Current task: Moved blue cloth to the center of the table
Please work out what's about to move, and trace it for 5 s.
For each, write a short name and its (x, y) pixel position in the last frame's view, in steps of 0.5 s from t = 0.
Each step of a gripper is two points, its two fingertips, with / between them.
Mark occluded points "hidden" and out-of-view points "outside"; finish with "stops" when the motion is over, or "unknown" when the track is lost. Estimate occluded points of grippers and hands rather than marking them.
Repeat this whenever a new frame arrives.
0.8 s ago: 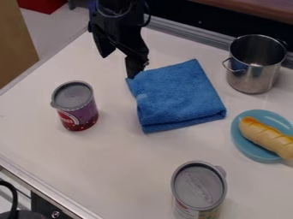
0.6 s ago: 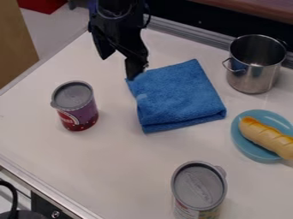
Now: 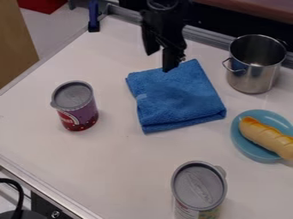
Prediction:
blue folded cloth: (174, 96) (174, 96) (174, 96) (171, 98) (165, 103) (159, 107) (155, 110) (157, 110) (169, 124) (169, 125) (170, 127)
black robot gripper: (150, 54)/(167, 71) (165, 67)/(170, 73) (172, 84)/(175, 88) (171, 94)/(174, 97) (165, 99)/(169, 102) (159, 105)/(163, 106) (159, 109)/(164, 110) (162, 110)/(167, 110) (173, 123)/(179, 123) (162, 107)/(179, 108) (151, 90)/(179, 92)

